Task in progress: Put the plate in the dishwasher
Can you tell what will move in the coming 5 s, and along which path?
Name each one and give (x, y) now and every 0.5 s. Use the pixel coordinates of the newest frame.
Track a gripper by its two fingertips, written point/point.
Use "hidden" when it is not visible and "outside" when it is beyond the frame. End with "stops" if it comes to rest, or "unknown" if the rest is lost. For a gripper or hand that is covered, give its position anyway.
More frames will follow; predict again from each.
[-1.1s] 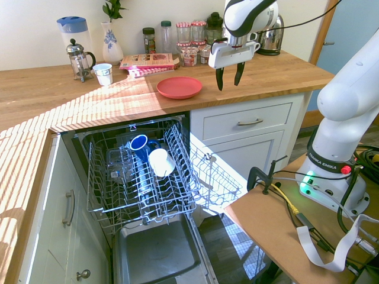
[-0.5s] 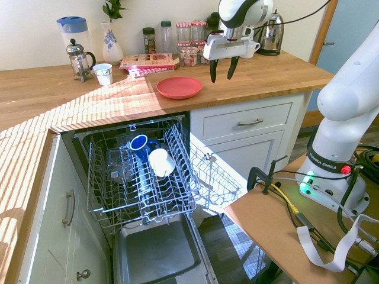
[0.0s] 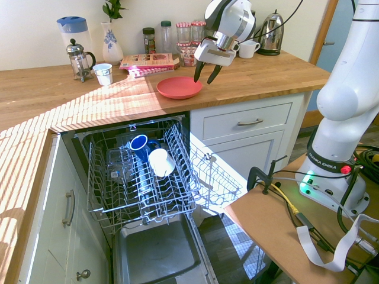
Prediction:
red plate: (179, 88) (179, 88) (177, 89) (173, 90) (171, 87) (162, 98) (147, 131) (132, 163) (130, 176) (131, 184) (132, 191)
robot gripper: (195, 82)/(208, 83) (188, 77)/(201, 80) (186, 81)/(194, 82) (186, 85)/(189, 85) (183, 78)/(185, 78) (169, 87)/(171, 86) (146, 122)/(148, 120) (123, 157)/(124, 155) (115, 172)/(115, 166) (111, 181)/(110, 172) (107, 189)/(105, 177)

